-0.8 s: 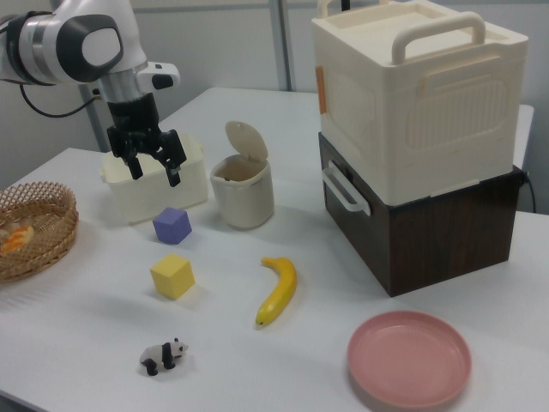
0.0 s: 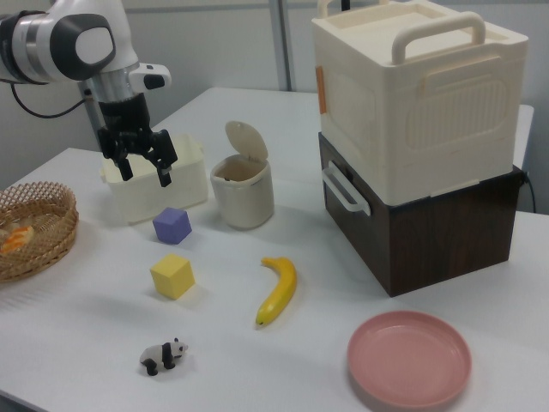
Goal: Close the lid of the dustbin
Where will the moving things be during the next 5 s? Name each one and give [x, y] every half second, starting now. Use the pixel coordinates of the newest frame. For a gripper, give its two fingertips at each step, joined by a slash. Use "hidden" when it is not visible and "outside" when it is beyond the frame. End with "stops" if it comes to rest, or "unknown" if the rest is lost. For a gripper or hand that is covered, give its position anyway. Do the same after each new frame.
gripper: [167, 184]/[132, 179] [163, 187]/[139, 184] [157, 189]/[147, 187] [157, 188]/[147, 187] [178, 176]/[169, 174] [195, 158]/[189, 158] [204, 141]/[204, 141] [225, 119]/[224, 119] [239, 101]/[239, 101] [243, 104]/[242, 103] [245, 124]/[245, 123]

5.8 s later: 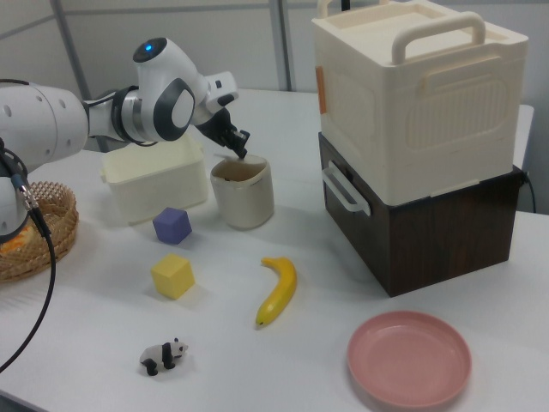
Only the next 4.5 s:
gripper: [245, 155]/[244, 155] [244, 168]/[243, 168] [243, 169]/[243, 169] [243, 169]/[243, 169] [236, 156]/[236, 156] [230, 132]/[229, 132] [208, 145]/[207, 145] [175, 178]/[164, 176] [189, 181]/[158, 174] [188, 181]/[153, 175]

